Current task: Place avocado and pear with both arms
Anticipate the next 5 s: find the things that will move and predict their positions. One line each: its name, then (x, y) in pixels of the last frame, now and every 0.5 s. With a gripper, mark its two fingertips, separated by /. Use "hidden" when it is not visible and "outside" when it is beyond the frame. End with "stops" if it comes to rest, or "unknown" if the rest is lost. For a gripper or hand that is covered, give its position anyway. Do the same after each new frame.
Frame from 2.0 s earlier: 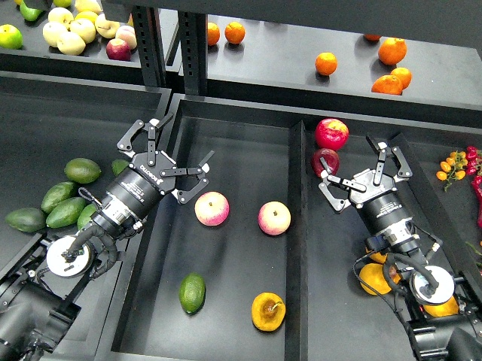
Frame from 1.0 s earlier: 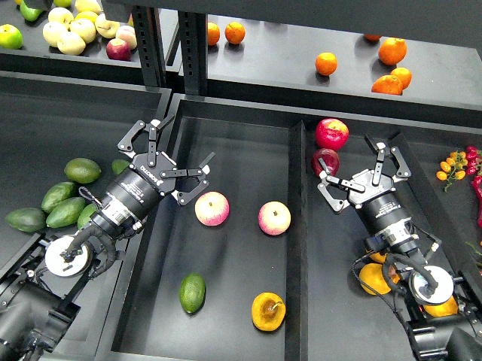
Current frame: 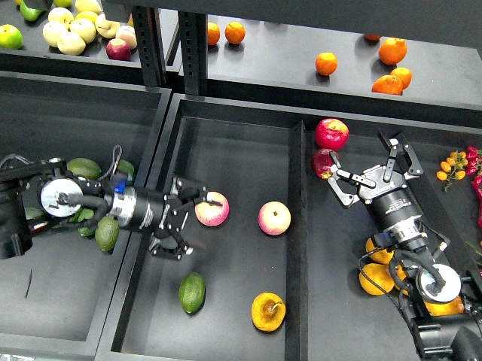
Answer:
green avocado: (192, 293) (192, 293) (192, 293) (192, 294) (190, 298) (189, 300) (181, 278) (131, 218) (65, 212) (48, 220) (55, 233)
robot's left gripper: (214, 216)/(197, 254) (201, 271)/(175, 298) (193, 274)/(166, 299) (194, 277)/(168, 301) (191, 282)/(169, 302) (187, 289)/(169, 304) (183, 270)/(166, 285) (139, 206)/(123, 222) (67, 194)/(51, 212) (39, 205)/(23, 224) (51, 223)/(32, 243)

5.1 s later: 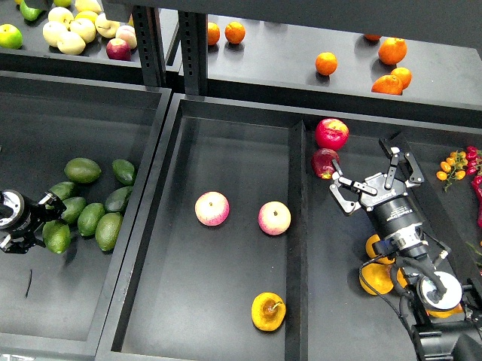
robot's left gripper: (52, 223)/(33, 244) (58, 229)/(37, 252) (71, 216)/(46, 248) (133, 160)/(131, 198) (202, 138)/(222, 177) (174, 124)/(205, 162) (175, 127)/(206, 164) (176, 126)/(206, 164) (177, 129)/(207, 166) (178, 129)/(208, 167) (182, 131)/(211, 169)
robot's right gripper: (381, 146)/(338, 163) (380, 146)/(337, 163) (380, 146)/(337, 163) (380, 145)/(337, 162) (378, 146)/(335, 163) (352, 139)/(312, 162) (293, 167)/(287, 212) (293, 238)/(309, 276) (284, 268)/(304, 304) (275, 284)/(295, 320) (271, 287)/(291, 323)

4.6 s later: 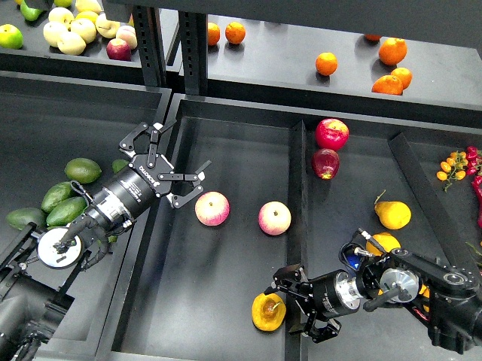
yellow pear: (268, 311) (267, 310) (266, 309) (264, 302) (265, 281) (300, 258) (347, 273) (341, 303) (334, 311) stops
robot's left gripper: (179, 130)/(209, 167) (182, 131)/(211, 169) (182, 131)/(212, 169) (184, 133)/(214, 171) (184, 133)/(213, 171) (186, 134)/(215, 173) stops
robot's right gripper: (274, 284)/(294, 320) (271, 287)/(291, 322) (267, 292)/(279, 317) (264, 293)/(270, 307) (267, 270)/(271, 283) (311, 227)/(314, 240) (354, 256)/(357, 270) (344, 294)/(348, 310) (336, 293)/(344, 326) (357, 268)/(364, 309) (389, 163)/(369, 202)

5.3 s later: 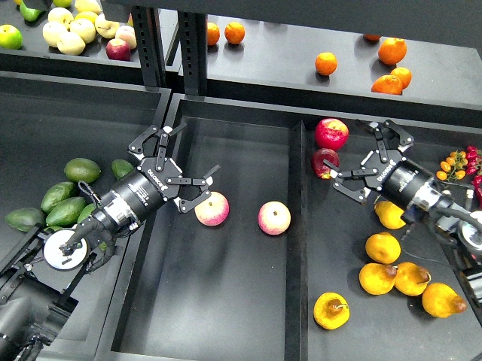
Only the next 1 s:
robot's left gripper: (188, 134)/(217, 172) (181, 126)/(212, 164) (178, 118)/(211, 156)
robot's right gripper: (364, 130)/(335, 165) (331, 113)/(294, 138) (360, 127)/(319, 149)

